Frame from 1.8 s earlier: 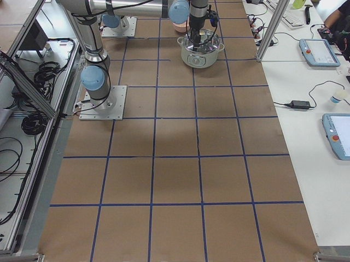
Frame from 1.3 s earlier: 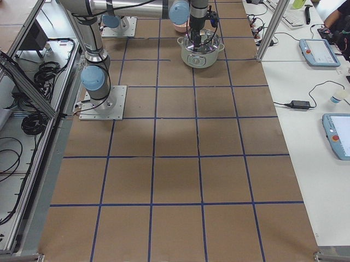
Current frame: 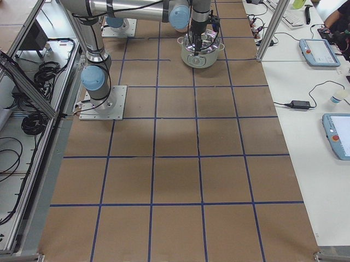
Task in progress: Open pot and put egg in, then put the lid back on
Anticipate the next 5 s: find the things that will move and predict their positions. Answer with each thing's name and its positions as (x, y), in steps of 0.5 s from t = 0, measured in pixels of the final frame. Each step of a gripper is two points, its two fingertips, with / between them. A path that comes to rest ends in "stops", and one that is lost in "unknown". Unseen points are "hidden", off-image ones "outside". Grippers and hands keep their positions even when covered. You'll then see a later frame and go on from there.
robot's left gripper: (183, 5)/(184, 13) (182, 8)/(182, 14) (183, 10)/(185, 17) (184, 15)/(186, 21) (183, 17)/(186, 23) (181, 19)/(185, 25) (182, 21)/(185, 27) (182, 21)/(186, 27) (182, 22)/(186, 28) stops

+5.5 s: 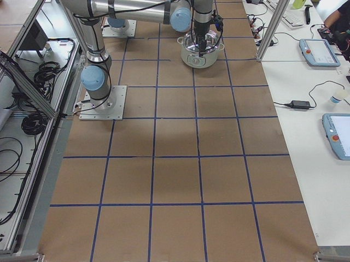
robot's left gripper: (182, 24)/(186, 30) (183, 25)/(185, 29) (183, 26)/(185, 29) (183, 26)/(185, 29) (184, 25)/(186, 28) (184, 25)/(186, 27) (184, 21)/(186, 24) (185, 16)/(187, 19) (189, 10)/(191, 13) (191, 10)/(193, 13) (191, 11)/(194, 13)

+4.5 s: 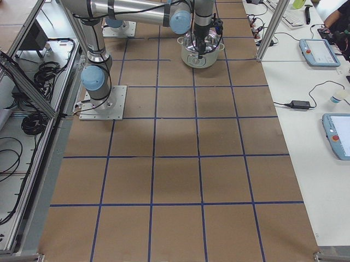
robot's left gripper: (191, 10)/(193, 13) (191, 11)/(194, 13) (191, 12)/(194, 14) (191, 11)/(194, 14) (191, 11)/(194, 14) (191, 11)/(194, 14) (191, 11)/(194, 13) (192, 11)/(194, 13) (193, 10)/(195, 13) (199, 17)/(200, 20) (203, 28)/(204, 32)
robot's right gripper: (198, 47)/(200, 58) (198, 47)/(200, 58) (203, 38)/(205, 48) (207, 25)/(208, 35) (206, 29)/(207, 38) (203, 31)/(204, 39) (202, 31)/(203, 39) (203, 31)/(204, 36) (203, 29)/(204, 35) (199, 37)/(199, 43) (198, 43)/(198, 49)

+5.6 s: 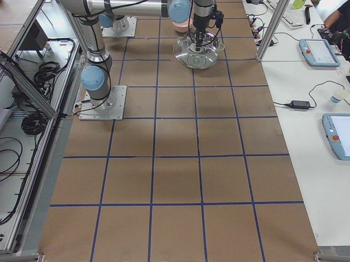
glass pot lid: (196, 52) (196, 52) (196, 52) (196, 50) (198, 41) (200, 31) (201, 31) (201, 34) (202, 37) stops
robot's left gripper: (203, 34)/(204, 37) (203, 21)/(204, 27) outside/(190, 4) outside outside outside outside stops
robot's right gripper: (198, 44)/(198, 51) (198, 45)/(198, 51) (197, 44)/(198, 50) (198, 42)/(198, 48) (200, 31)/(199, 37) (202, 20)/(202, 26) (202, 22)/(203, 28) (203, 26)/(203, 32) (203, 31)/(203, 36) stops

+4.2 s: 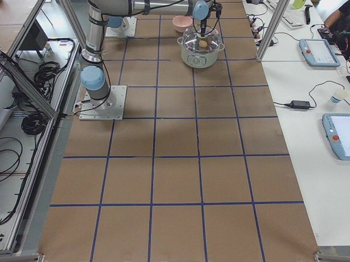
robot's right gripper: (203, 31)/(203, 36) (203, 30)/(202, 35) (202, 31)/(202, 36) (203, 32)/(202, 37) (203, 32)/(202, 37) (202, 31)/(202, 38) (206, 28)/(206, 37) (211, 23)/(211, 33) (210, 27)/(210, 38) (204, 29)/(204, 40) (195, 33)/(196, 44)

